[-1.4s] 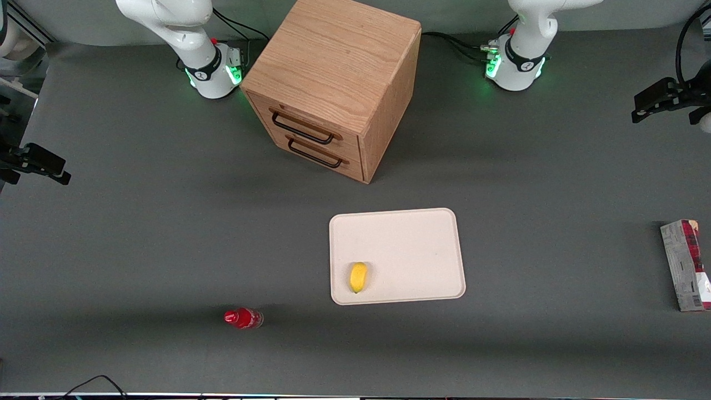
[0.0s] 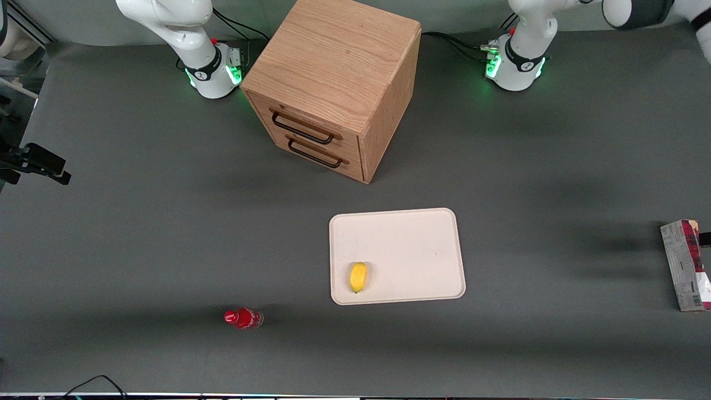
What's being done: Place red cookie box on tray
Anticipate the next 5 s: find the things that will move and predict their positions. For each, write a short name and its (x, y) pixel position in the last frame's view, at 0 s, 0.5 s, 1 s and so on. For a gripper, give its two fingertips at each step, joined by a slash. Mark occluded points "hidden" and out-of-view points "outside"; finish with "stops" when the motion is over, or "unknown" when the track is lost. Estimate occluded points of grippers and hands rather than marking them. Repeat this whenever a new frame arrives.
red cookie box: (689, 264) (689, 264) (691, 265) (702, 263) (700, 235) (668, 194) (529, 223) (465, 249) (451, 258) stops
gripper: (704, 244)/outside (682, 262)/outside (678, 265)/(694, 267) (689, 263)/(694, 264) outside (656, 195)/(662, 195) (495, 226)/(500, 225) (453, 255)/(457, 254) (442, 258)/(445, 258) (455, 252)/(482, 248) (523, 218)/(565, 212)

